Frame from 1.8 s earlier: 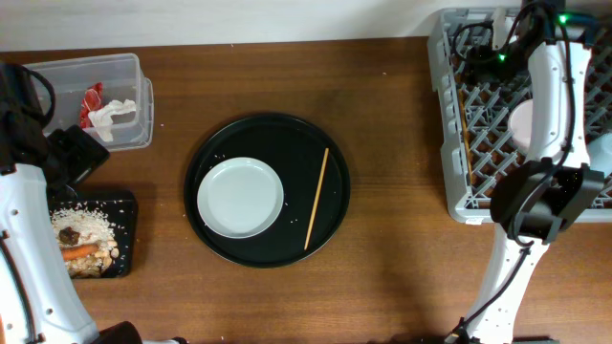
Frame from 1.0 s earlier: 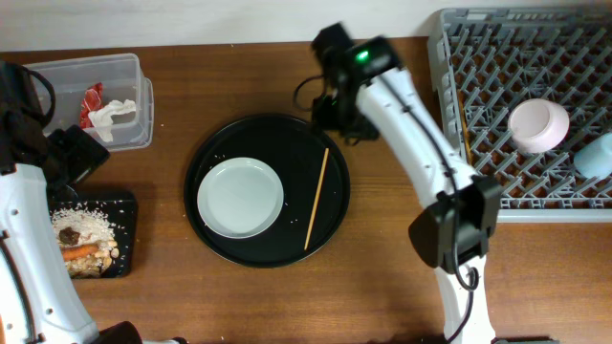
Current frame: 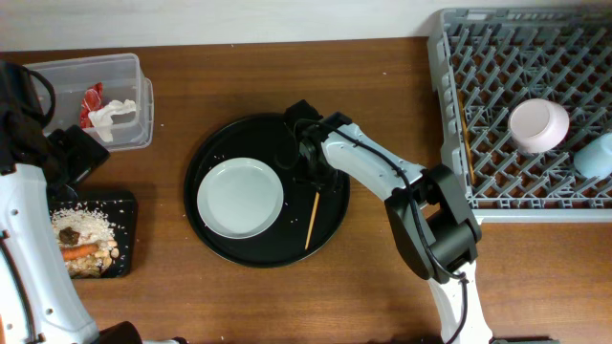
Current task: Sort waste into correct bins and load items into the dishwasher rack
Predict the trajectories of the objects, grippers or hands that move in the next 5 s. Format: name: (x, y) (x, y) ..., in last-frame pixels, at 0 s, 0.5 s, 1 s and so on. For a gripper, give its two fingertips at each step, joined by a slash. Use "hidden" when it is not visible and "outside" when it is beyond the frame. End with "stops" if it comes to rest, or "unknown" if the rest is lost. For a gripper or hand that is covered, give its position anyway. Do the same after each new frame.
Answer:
wooden chopstick: (317, 199) (325, 186) (333, 172) (397, 110) (442, 115) (468, 129) (467, 139) stops
small pale grey plate: (240, 198) (240, 198) (240, 198) (240, 198) (240, 198) (240, 198) (240, 198) (240, 198) (240, 198) (239, 198) (256, 178)
robot's right gripper: (307, 182)/(326, 185) (310, 182)/(325, 184) (319, 183)/(319, 183) (401, 88)/(401, 88) (480, 80)/(480, 80) (458, 92)/(482, 93) (351, 106)/(378, 103) (254, 178)/(284, 168) (271, 187)/(286, 183) (272, 186)/(282, 183) (279, 184)/(279, 184)

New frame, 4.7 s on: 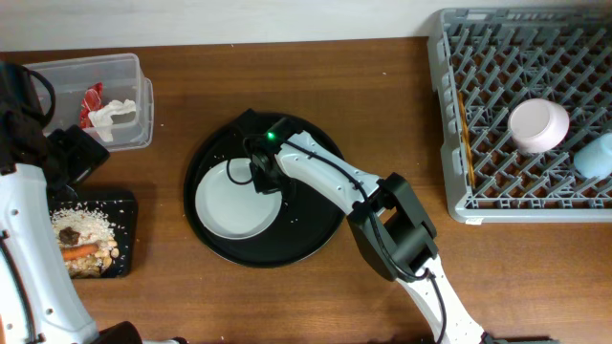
small pale grey plate: (238, 199) (269, 164) (364, 121) (459, 77) (515, 51) (509, 56) (498, 71) stops
robot's right gripper: (273, 186)/(279, 184) (305, 151)/(305, 151) (505, 38)/(506, 38) (581, 30)/(581, 30) (563, 49)/(563, 49) (551, 47)/(551, 47) (501, 44)/(554, 46) (532, 52)/(598, 81) (477, 168)/(542, 182) (456, 169)/(517, 183) (452, 145)/(511, 158)

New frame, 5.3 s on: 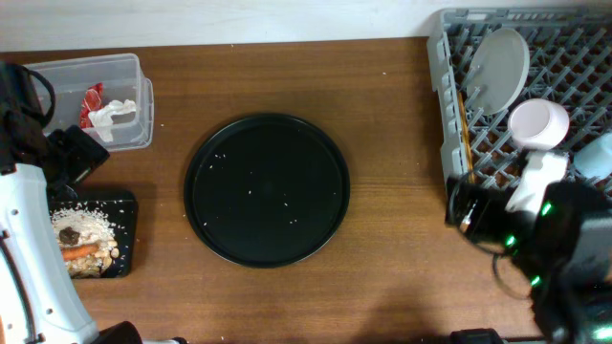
robot's left gripper: (44, 208)/(92, 163) (43, 208)/(91, 163) (43, 208)/(91, 163) (43, 208)/(91, 163) (43, 208)/(91, 163) (43, 208)/(91, 163) (85, 226)/(130, 184) (162, 221)/(205, 205) (162, 215)/(209, 211) (161, 222)/(210, 220) (155, 220)/(206, 217)
robot's right gripper: (447, 180)/(500, 188) (414, 209)/(456, 202) (421, 207)/(465, 201) (429, 207)/(475, 208) stops

